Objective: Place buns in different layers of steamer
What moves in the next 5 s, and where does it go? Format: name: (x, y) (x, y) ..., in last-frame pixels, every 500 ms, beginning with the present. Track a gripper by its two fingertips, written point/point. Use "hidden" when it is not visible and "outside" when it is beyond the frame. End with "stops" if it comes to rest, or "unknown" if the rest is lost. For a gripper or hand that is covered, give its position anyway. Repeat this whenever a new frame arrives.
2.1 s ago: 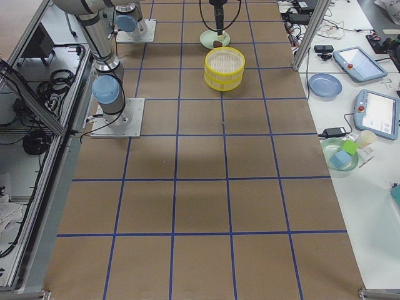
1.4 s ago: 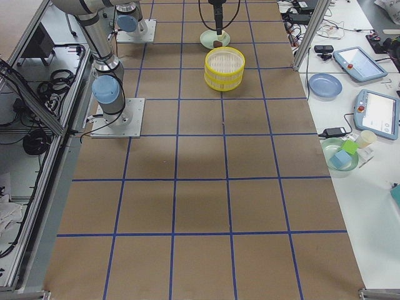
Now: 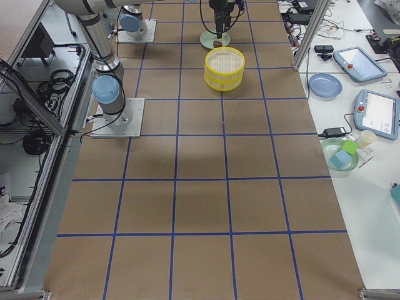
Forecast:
yellow upper steamer layer: (225, 64) (225, 64) (225, 64) (225, 64) (223, 65) (222, 66) (220, 66) (221, 62) (223, 67) (224, 76) (224, 84)
robot's left gripper: (221, 25)/(224, 32) (221, 29)/(224, 36) (220, 30)/(223, 37) (220, 32)/(223, 38) (221, 35)/(222, 37) (221, 36)/(221, 36) (221, 35)/(221, 36) (225, 29)/(225, 30) (227, 23)/(227, 23) (224, 41)/(225, 41) (221, 58)/(222, 59)
robot's right gripper: (219, 27)/(220, 39) (218, 28)/(219, 39) (217, 28)/(219, 40) (216, 29)/(217, 40) (217, 46)/(218, 57) (220, 69)/(221, 79) (221, 77)/(221, 79) (222, 74)/(222, 76) (226, 81)/(226, 82) (228, 95)/(228, 96) (227, 96)/(227, 97)

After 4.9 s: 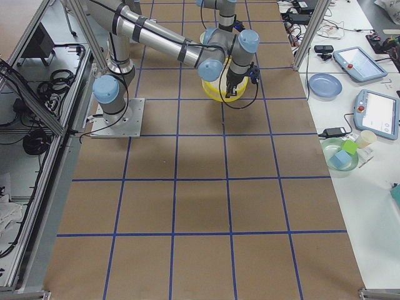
yellow upper steamer layer: (224, 84) (224, 83) (224, 83) (224, 80) (223, 73) (223, 69) (223, 66) stops
robot's left gripper: (222, 57)/(222, 57) (219, 60)/(222, 63) (218, 57)/(224, 63) (221, 51)/(227, 57) (224, 34)/(226, 41) (215, 35)/(216, 41) (215, 38)/(216, 44) (215, 39)/(216, 45) (216, 41)/(217, 44) (217, 41)/(217, 42) (220, 33)/(220, 33)
robot's right gripper: (227, 96)/(227, 97) (227, 96)/(227, 97) (227, 95)/(227, 96) (226, 91)/(227, 93) (224, 81)/(224, 82) (225, 77)/(225, 78) (224, 77)/(224, 79) (222, 78)/(223, 79) (220, 79)/(220, 81) (219, 71)/(221, 80) (224, 47)/(226, 58)

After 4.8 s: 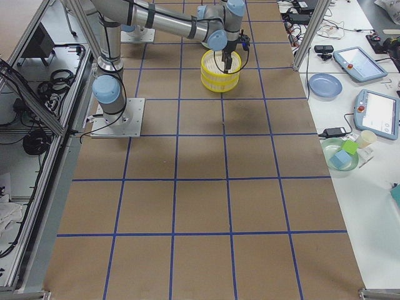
brown bun: hidden hidden (225, 16) (222, 29) (221, 39) (219, 52) stops
robot's left gripper: (219, 38)/(219, 38) (222, 24)/(223, 24) (221, 11)/(222, 12) (219, 28)/(219, 29) (220, 42)/(221, 43) (219, 44)/(224, 49) (221, 33)/(227, 40) (224, 5)/(226, 13) outside outside outside
robot's right gripper: (223, 62)/(225, 73) (221, 31)/(223, 43) (215, 25)/(217, 37) (213, 26)/(214, 38) stops

